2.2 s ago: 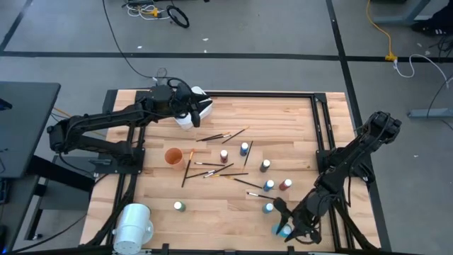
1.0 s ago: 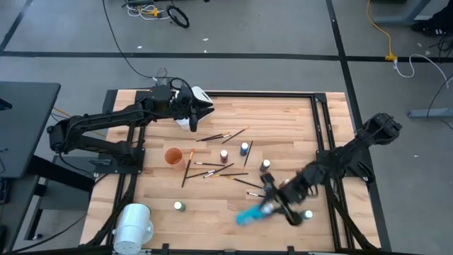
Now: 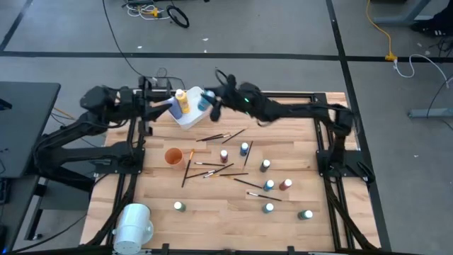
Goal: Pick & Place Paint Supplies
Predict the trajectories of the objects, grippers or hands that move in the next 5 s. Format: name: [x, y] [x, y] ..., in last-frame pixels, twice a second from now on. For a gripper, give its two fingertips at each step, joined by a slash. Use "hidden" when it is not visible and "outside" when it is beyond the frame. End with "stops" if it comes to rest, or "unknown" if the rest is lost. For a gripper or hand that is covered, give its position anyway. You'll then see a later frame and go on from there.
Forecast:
large turquoise paint bottle: [206, 101] [200, 97] [195, 95] [194, 100] [190, 107] [185, 112] [184, 114] stops
robot's left gripper: [172, 97]/[172, 104] [164, 97]/[164, 104] [165, 98]/[165, 105] [165, 98]/[165, 105] [168, 100]/[168, 108] [168, 101]/[168, 108] [168, 101]/[168, 108] [168, 101]/[168, 108] [171, 106]/[171, 112] [175, 111]/[175, 118] [175, 120]/[174, 126]
robot's right gripper: [202, 93]/[205, 88] [189, 82]/[192, 78] [189, 81]/[192, 77] [190, 86]/[193, 84] [182, 97]/[186, 93] [179, 101]/[182, 98] [181, 107]/[184, 104] [179, 109]/[183, 104] [176, 111]/[178, 105] [184, 126]/[184, 120] [214, 141]/[214, 135]

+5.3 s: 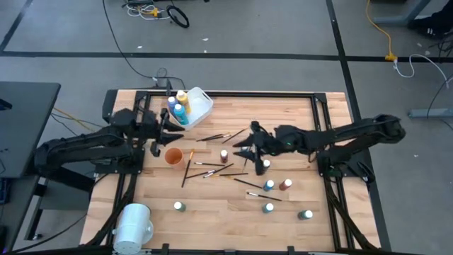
small green paint bottle: [180, 206] [180, 206] [180, 206] [180, 206] [180, 206] [180, 206] [180, 206] [181, 205] [195, 198] [211, 153] [206, 115]
robot's left gripper: [185, 130]/[184, 136] [200, 133]/[199, 139] [204, 143]/[202, 149] [200, 167]/[194, 175] [192, 189]/[187, 197] [188, 200]/[182, 209] [188, 200]/[181, 211] [185, 202]/[180, 209] [196, 194]/[193, 201] [210, 149]/[211, 156] [206, 107]/[210, 113]
robot's right gripper: [233, 152]/[233, 146] [242, 155]/[242, 148] [242, 146]/[243, 140] [241, 148]/[243, 137] stops

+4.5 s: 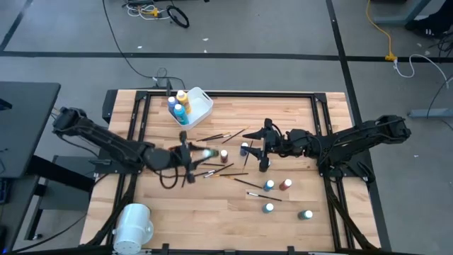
small green paint bottle: [211, 153] [206, 115] [201, 104] hidden hidden hidden hidden hidden hidden [197, 106] hidden
robot's left gripper: [210, 149]/[211, 156] [206, 107]/[210, 113] [199, 94]/[203, 98] [195, 104]/[198, 108] [194, 108]/[198, 111] [192, 112]/[198, 114] [191, 110]/[196, 112] [188, 111]/[193, 112] [187, 111]/[194, 113] [207, 111]/[212, 114] [205, 106]/[209, 111]
robot's right gripper: [241, 146]/[242, 136] [241, 146]/[242, 136] [241, 146]/[242, 136] [237, 150]/[238, 140] [232, 149]/[234, 139] stops

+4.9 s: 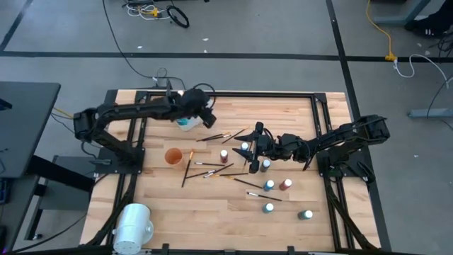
large turquoise paint bottle: [180, 115] [180, 115] [180, 115] [180, 115] [180, 114] [184, 116] [190, 122] [196, 127] [193, 122] [188, 113] [185, 108]
small green paint bottle: hidden hidden hidden [197, 105] [197, 106] [190, 108] [197, 117] [205, 126] hidden hidden hidden
white plastic bin: [191, 110] [191, 110] [191, 110] [191, 110] [191, 110] [186, 110] [194, 119] [202, 127] [200, 122] [196, 114] [193, 109]
large yellow paint bottle: [183, 102] [183, 102] [183, 102] [183, 102] [183, 102] [179, 106] [186, 112] [193, 118] [191, 113] [187, 105] [185, 99]
large blue paint bottle: hidden hidden hidden [174, 108] [174, 108] [171, 115] [177, 119] [184, 124] [182, 118] [178, 110] [176, 105]
black paintbrush: [210, 137] [210, 137] [210, 137] [210, 137] [210, 137] [210, 137] [210, 137] [210, 137] [209, 131] [208, 124] [207, 118]
paintbrush with silver ferrule: [217, 138] [217, 138] [217, 138] [217, 138] [217, 138] [217, 138] [217, 137] [217, 137] [215, 131] [213, 123] [211, 118]
robot's left gripper: [208, 105]/[212, 110] [198, 121]/[202, 127] [188, 122]/[192, 127] [184, 122]/[188, 128] [181, 125]/[184, 129] [186, 133]/[186, 133] [195, 145]/[195, 145] [195, 146]/[196, 148] [193, 135]/[194, 136] [191, 123]/[191, 124] [186, 118]/[186, 118]

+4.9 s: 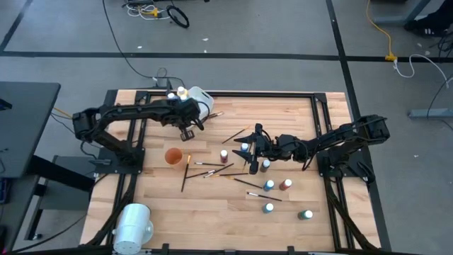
large turquoise paint bottle: [184, 107] [189, 112] [194, 118] [198, 121] [197, 111] [195, 104] [195, 105] [195, 111] [195, 114] [196, 117] [196, 118]
small green paint bottle: hidden hidden [205, 116] [210, 124] [213, 120] [213, 114] stops
white plastic bin: [193, 108] [197, 111] [201, 117] [206, 124] [207, 121] [203, 116] [201, 115] [202, 117] stops
large yellow paint bottle: [184, 98] [189, 102] [194, 107] [198, 112] [201, 107] [204, 102] [205, 102] [204, 105] stops
large blue paint bottle: [175, 104] [180, 108] [184, 113] [187, 118] [187, 113] [185, 109] [184, 109] [184, 113] stops
black paintbrush: [207, 118] hidden hidden hidden hidden [210, 130] stops
paintbrush with silver ferrule: [211, 118] [213, 119] [216, 123] [218, 128] stops
robot's left gripper: [187, 119]/[187, 119] [189, 125]/[189, 126] [194, 136]/[194, 136] [198, 141]/[198, 142] [196, 129]/[196, 129] [191, 123]/[191, 123] [190, 129]/[190, 129] [192, 133]/[192, 134] [194, 134]/[195, 137] [201, 111]/[204, 118] [184, 91]/[190, 95]

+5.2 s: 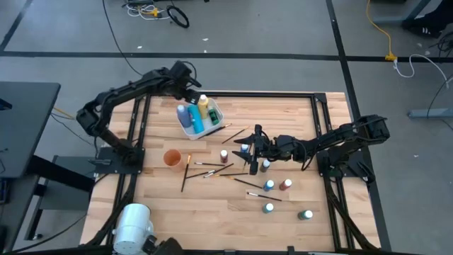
large yellow paint bottle: [203, 107] [203, 107] [203, 108] [204, 109] [207, 111] [211, 110] [212, 110] [212, 110] [212, 110] [212, 115] [210, 124]
black paintbrush: [212, 132] [212, 132] [212, 134] [212, 135] [215, 140] [218, 142] stops
paintbrush with silver ferrule: [218, 130] [218, 130] [221, 134] [223, 137] stops
robot's left gripper: [187, 96]/[193, 98] [189, 101]/[195, 103] [193, 103]/[194, 103] [189, 102]/[193, 102] [191, 105]/[197, 105] [195, 103]/[201, 106] [196, 106]/[203, 110] [194, 109]/[201, 113] [197, 109]/[204, 113] [200, 110]/[204, 113] [201, 108]/[205, 111]

